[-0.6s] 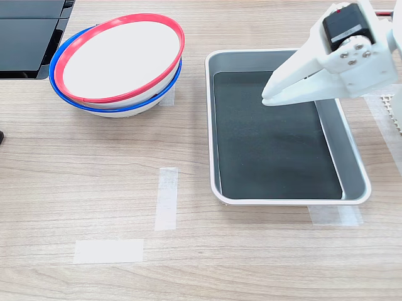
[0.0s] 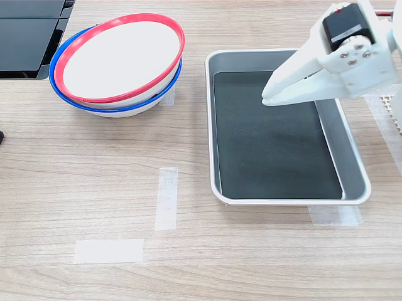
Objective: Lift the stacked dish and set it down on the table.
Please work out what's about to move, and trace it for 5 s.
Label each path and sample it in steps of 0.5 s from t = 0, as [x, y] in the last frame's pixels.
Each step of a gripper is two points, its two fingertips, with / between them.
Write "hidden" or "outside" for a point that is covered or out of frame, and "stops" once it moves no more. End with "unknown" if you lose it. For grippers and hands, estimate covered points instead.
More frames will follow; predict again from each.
white bowl with red rim: [119, 60] [119, 60] [119, 60] [119, 60] [119, 60] [118, 60] [113, 54] [104, 55] [94, 126] [84, 198] [98, 201]
white robot gripper: [263, 96]/[263, 102] [263, 96]/[263, 102] [253, 90]/[257, 97] [208, 61]/[227, 72] [167, 36]/[199, 52] [154, 32]/[182, 51] [162, 33]/[174, 50] [163, 40]/[171, 54] [157, 97]/[167, 105] [151, 153]/[163, 156] [165, 163]/[179, 163]

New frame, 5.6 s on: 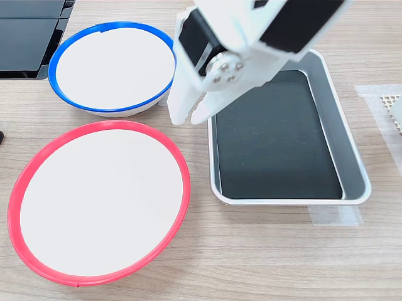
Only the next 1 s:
white robot gripper: [177, 124]/[193, 123] [222, 104]/[229, 108] [258, 88]/[258, 95]

